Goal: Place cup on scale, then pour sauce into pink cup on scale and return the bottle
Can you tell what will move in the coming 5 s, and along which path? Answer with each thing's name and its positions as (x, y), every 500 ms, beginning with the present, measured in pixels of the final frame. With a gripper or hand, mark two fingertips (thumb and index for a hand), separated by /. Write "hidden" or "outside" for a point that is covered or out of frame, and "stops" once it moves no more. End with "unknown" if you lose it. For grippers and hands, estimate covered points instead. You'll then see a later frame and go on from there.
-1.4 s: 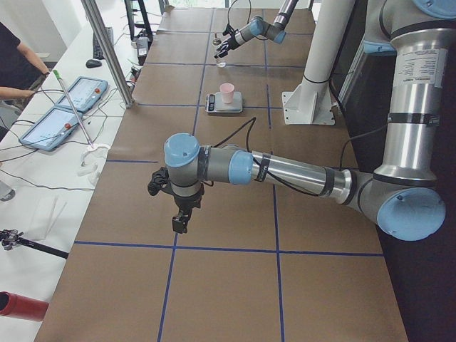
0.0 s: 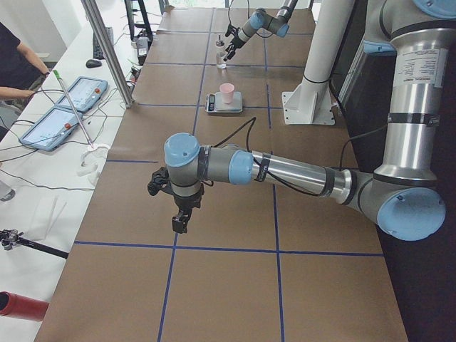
hand on the right: (46, 75)/(49, 76) (40, 67)/(40, 69) (36, 61)/(33, 65) outside outside outside outside outside outside outside outside
robot's left gripper: (184, 230)/(197, 208) (184, 230)/(197, 208) (184, 230)/(197, 208) (184, 232)/(196, 209) (184, 231)/(197, 209) (184, 231)/(198, 208) (185, 232)/(198, 209) (190, 238)/(202, 215) (207, 257)/(216, 232) (212, 265)/(220, 239) (210, 267)/(219, 242)
robot's right gripper: (225, 61)/(227, 53) (237, 59)/(237, 49) (250, 53)/(250, 43) (249, 38)/(248, 30) (238, 21)/(235, 14) (233, 9)/(229, 4) (232, 3)/outside (231, 4)/outside (232, 4)/outside stops

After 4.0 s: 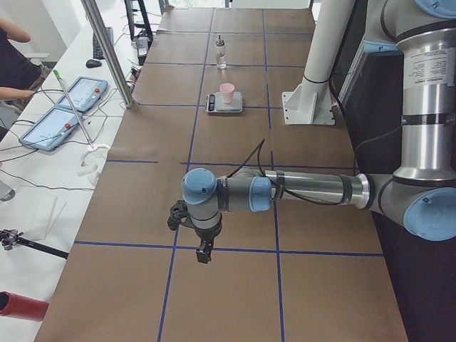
robot's left gripper: (208, 258)/(217, 233) (212, 265)/(220, 239) (210, 268)/(219, 242) (204, 263)/(212, 237) (201, 260)/(209, 235) (201, 260)/(208, 235) (201, 260)/(208, 235) (201, 260)/(208, 235) (199, 260)/(206, 234) stops

